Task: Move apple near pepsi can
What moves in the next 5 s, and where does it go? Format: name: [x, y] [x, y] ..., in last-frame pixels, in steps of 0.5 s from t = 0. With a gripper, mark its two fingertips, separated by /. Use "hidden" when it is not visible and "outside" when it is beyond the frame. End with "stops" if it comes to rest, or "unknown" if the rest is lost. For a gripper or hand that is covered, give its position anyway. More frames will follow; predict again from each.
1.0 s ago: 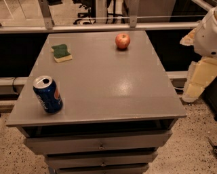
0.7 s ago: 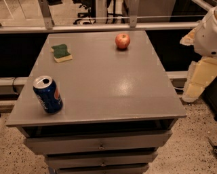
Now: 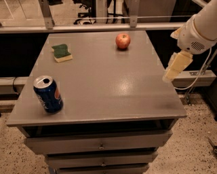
red apple: [123, 41] [123, 41] [123, 41] [123, 41] [123, 41] [123, 41] [123, 41] [123, 41] [123, 39] [119, 32] [114, 25]
robot gripper: [165, 80]/[171, 35] [150, 66]/[161, 30] [137, 55]/[152, 27] [133, 54]/[147, 27] [128, 52]/[143, 27] [124, 51]/[138, 28] [120, 49]/[134, 30] [117, 47]/[129, 31] [116, 43]/[121, 33] [111, 37]/[117, 27] [107, 31]/[113, 20]

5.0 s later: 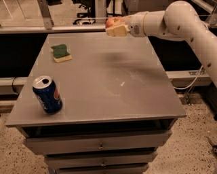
red apple: [114, 25] [106, 32] [100, 37] [87, 56] [77, 69] [71, 78] [71, 86] [71, 90] [70, 92] [72, 94] [73, 94]
robot gripper: [107, 31]/[113, 20] [100, 38]/[105, 26] [93, 43]/[99, 30] [81, 64]/[85, 49] [72, 77]/[75, 62] [67, 86]/[69, 70] [67, 95]/[68, 77] [68, 99]/[68, 80] [68, 102]/[67, 82] [74, 101]/[70, 75] [85, 89]/[81, 56]

